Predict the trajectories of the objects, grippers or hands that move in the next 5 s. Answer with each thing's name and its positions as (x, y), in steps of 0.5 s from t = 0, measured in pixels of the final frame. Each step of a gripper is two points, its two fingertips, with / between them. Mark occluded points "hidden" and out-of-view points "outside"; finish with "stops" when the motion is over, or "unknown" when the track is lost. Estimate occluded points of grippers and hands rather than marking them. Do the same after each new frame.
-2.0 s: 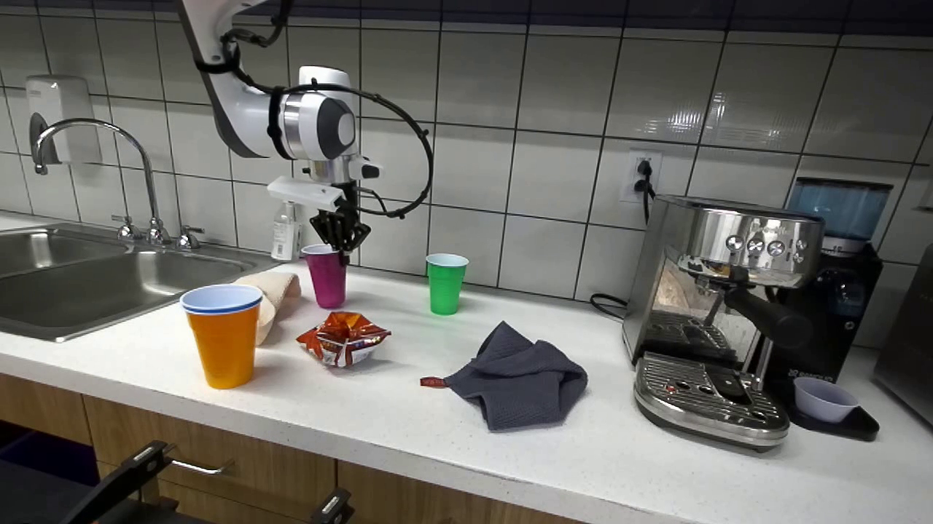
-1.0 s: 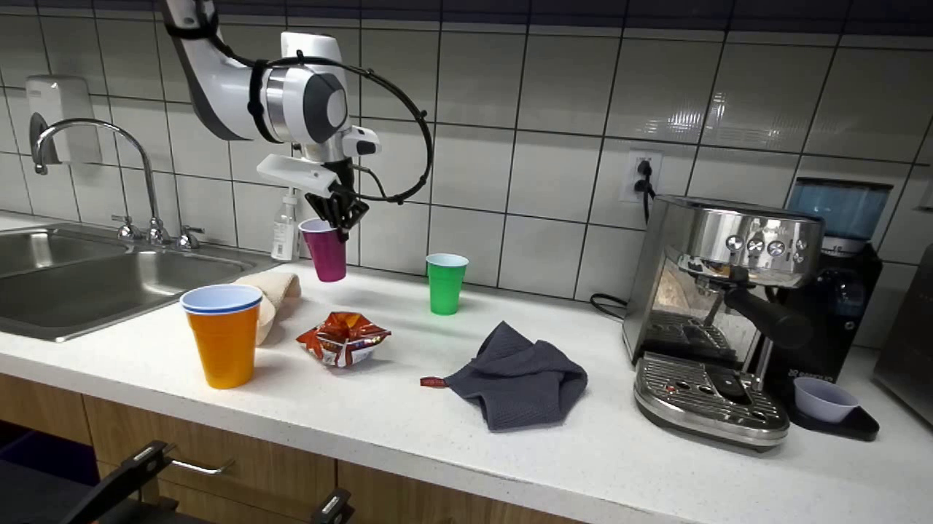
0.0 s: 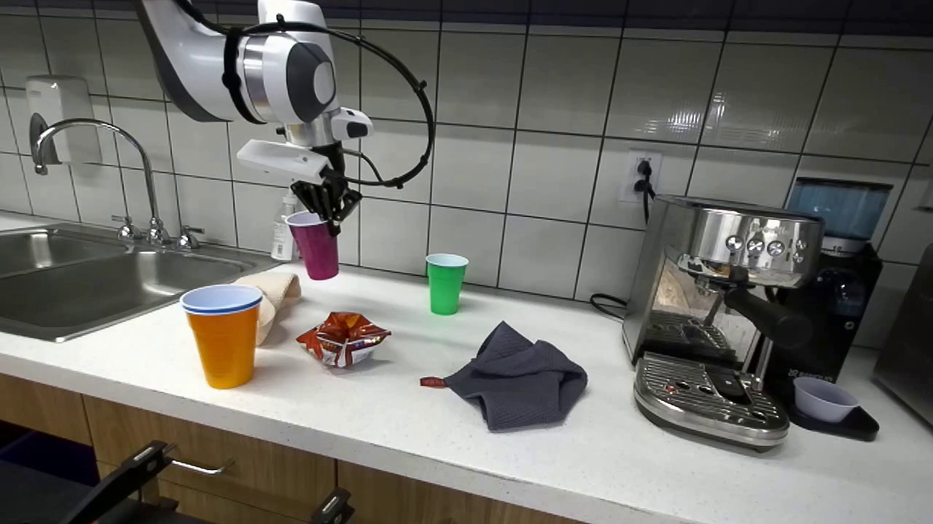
purple plastic cup: (315, 245) (309, 239) (303, 233) (292, 228) (283, 223) (269, 217) (253, 217) (240, 222) (232, 228) (224, 233) (222, 241)
gripper: (335, 235)/(333, 234) (333, 230)/(331, 230) (324, 223)/(322, 222) (318, 218)/(316, 217) (310, 212)/(308, 212) (303, 204)/(300, 204) (289, 201)/(286, 200) (277, 212)/(274, 212) (270, 215)/(267, 214) (262, 222)/(258, 221) (257, 228)/(254, 227)

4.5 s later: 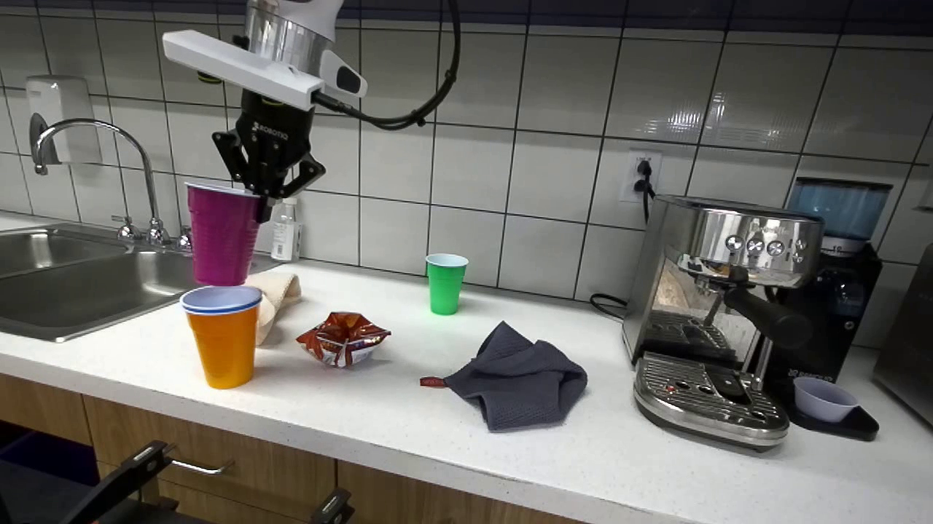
purple plastic cup: (224, 233) (222, 241) (220, 248) (220, 256) (222, 265) (225, 274) (226, 282) (225, 291) (225, 300) (224, 306) (224, 311)
gripper: (262, 222)/(259, 221) (257, 228)/(254, 227) (254, 233)/(251, 232) (259, 240)/(255, 239) (265, 244)/(262, 244) (261, 255)/(258, 254) (266, 266)/(263, 265) (266, 275)/(263, 275) (258, 281)/(255, 280) (255, 287)/(252, 287) (258, 292)/(255, 291)

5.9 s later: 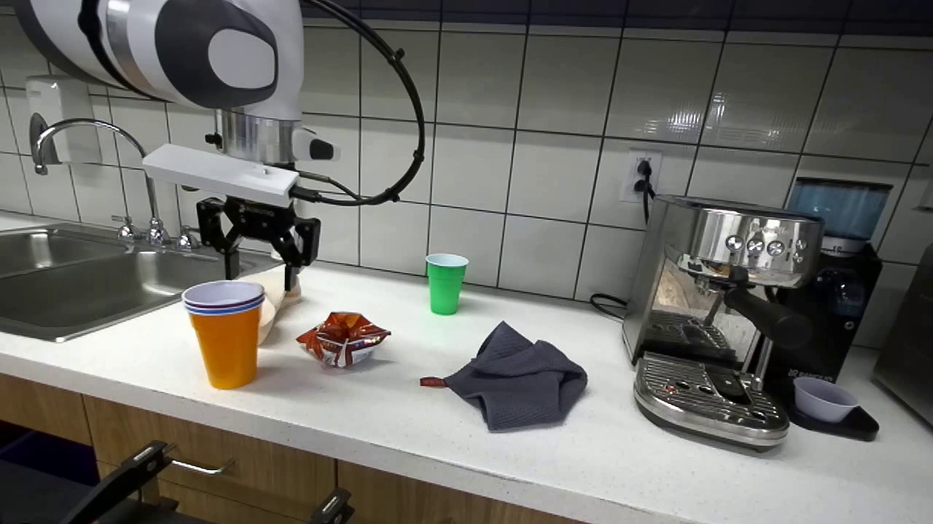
gripper: (287, 287)/(234, 279) (306, 274)/(243, 263) (340, 265)/(284, 255) (379, 265)/(330, 257) (412, 264)/(369, 256) (417, 265)/(376, 256) (417, 265)/(377, 256) (418, 266)/(378, 257) (432, 257)/(393, 247) (439, 254)/(402, 245) (442, 255)/(405, 246)

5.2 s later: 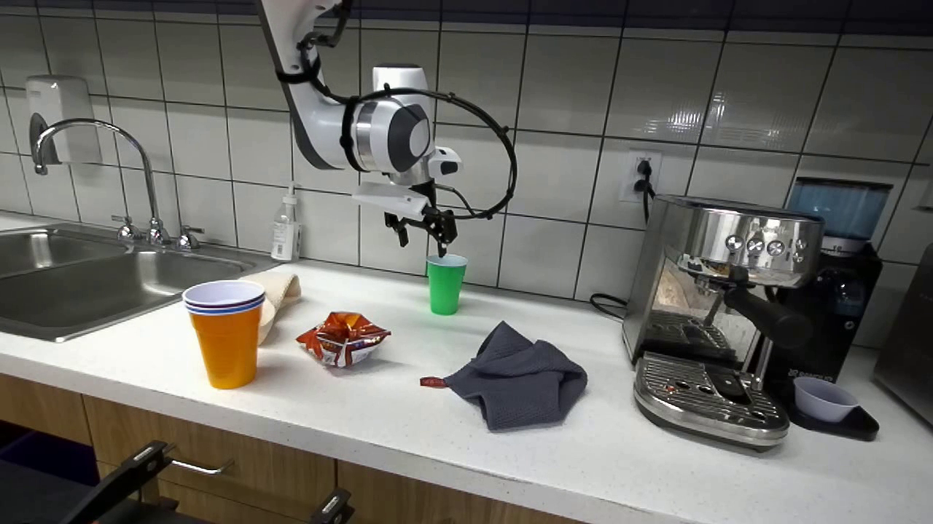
green plastic cup: (446, 282) (446, 282) (446, 282) (446, 282) (444, 282) (442, 282) (443, 282) (441, 280) (432, 275) (418, 268) (404, 261)
gripper: (442, 256)/(405, 247) (442, 257)/(406, 249) (440, 259)/(404, 251) (440, 262)/(405, 254) (440, 263)/(408, 256) (432, 265)/(419, 262) (431, 262)/(429, 261) (429, 261)/(427, 260) (421, 256)/(418, 255) (409, 248)/(407, 247) (396, 243)/(393, 243)

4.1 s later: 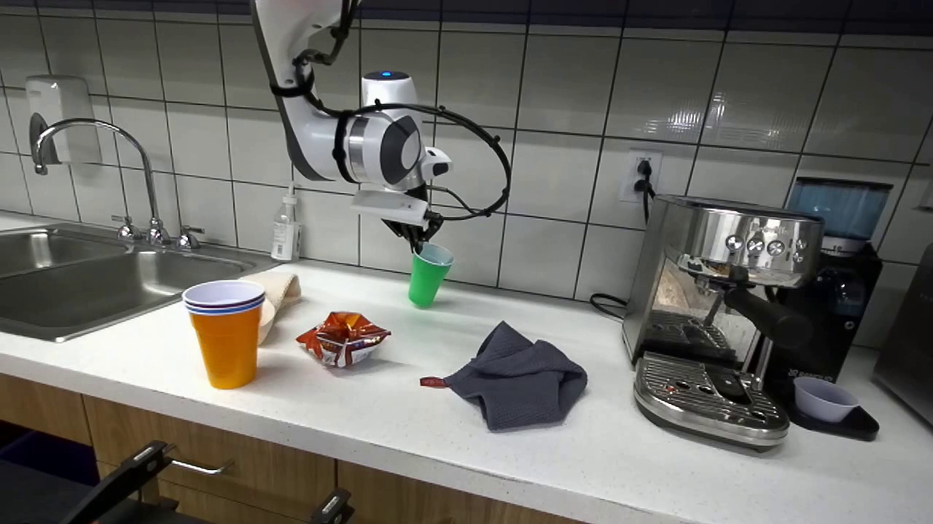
green plastic cup: (429, 274) (415, 266) (401, 259) (387, 252) (378, 248) (374, 243) (371, 244) (367, 244) (356, 246) (339, 246) (332, 240)
gripper: (418, 253)/(416, 253) (404, 246)/(402, 246) (392, 241)/(390, 241) (372, 229)/(369, 229) (362, 224)/(359, 224) (357, 218)/(355, 218) (355, 211)/(353, 211) (351, 217)/(348, 217) (339, 218)/(336, 218) (321, 216)/(318, 216) (317, 208)/(313, 208)

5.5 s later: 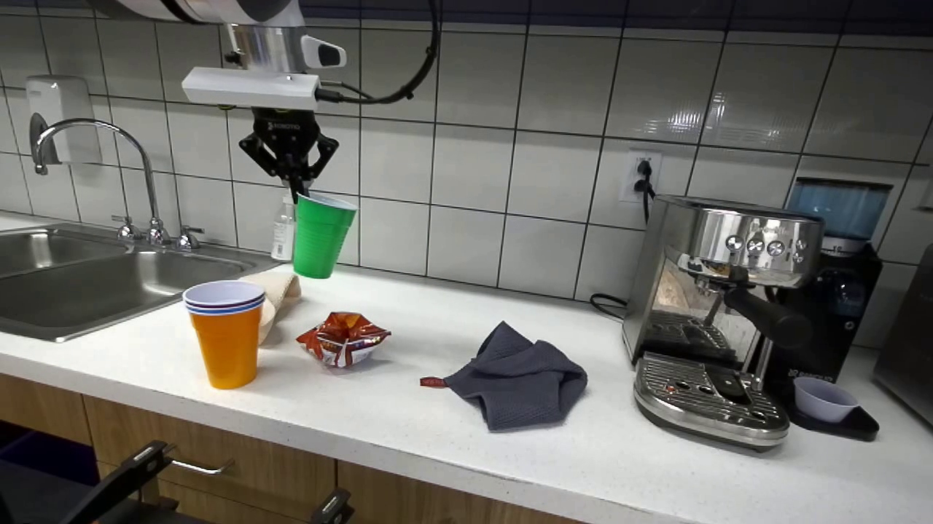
green plastic cup: (322, 233) (313, 230) (308, 224) (292, 222) (276, 220) (259, 221) (246, 225) (240, 223) (233, 226) (227, 231) (227, 238)
gripper: (304, 202)/(300, 202) (296, 196)/(292, 196) (289, 190)/(285, 190) (274, 187)/(270, 187) (259, 184)/(255, 184) (240, 184)/(236, 183) (226, 187)/(222, 187) (220, 183)/(216, 183) (211, 185)/(207, 185) (207, 192)/(202, 192) (206, 197)/(201, 197)

